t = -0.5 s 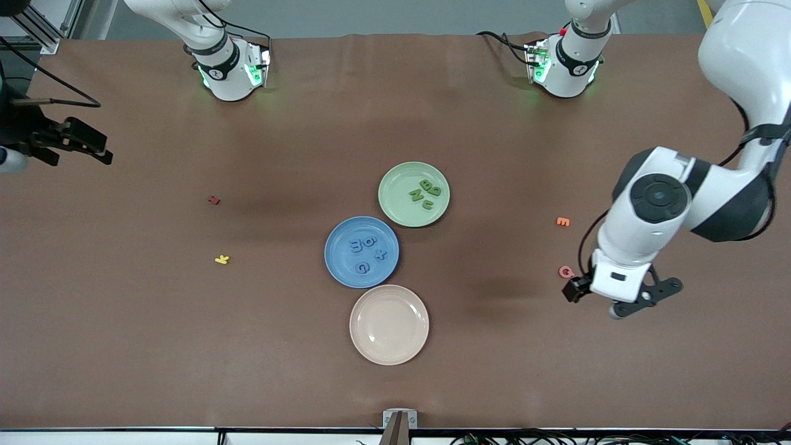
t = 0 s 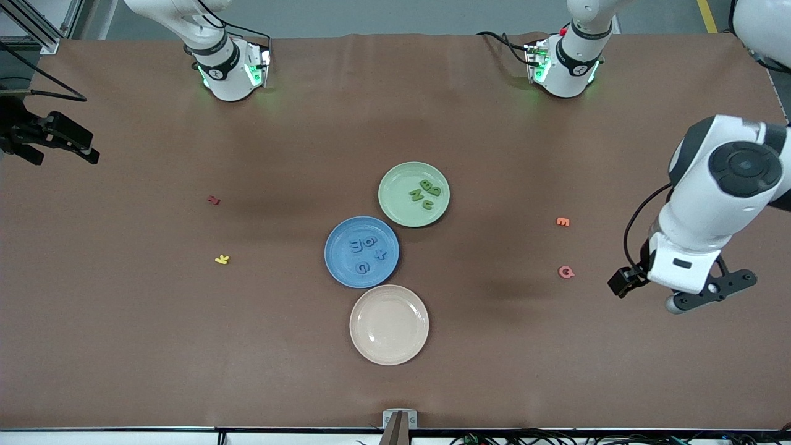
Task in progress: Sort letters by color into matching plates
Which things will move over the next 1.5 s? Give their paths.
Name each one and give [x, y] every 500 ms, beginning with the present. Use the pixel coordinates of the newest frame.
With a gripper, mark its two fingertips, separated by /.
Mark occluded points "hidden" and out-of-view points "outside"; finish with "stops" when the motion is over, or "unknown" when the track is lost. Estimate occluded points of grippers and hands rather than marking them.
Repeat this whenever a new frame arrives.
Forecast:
robot's left gripper: [619, 295]/[661, 278] [626, 272]/[669, 256] [644, 222]/[694, 209] [646, 178]/[698, 170]
robot's right gripper: [46, 162]/[98, 160] [45, 163]/[97, 161] [22, 164]/[75, 160] [27, 166]/[80, 162]

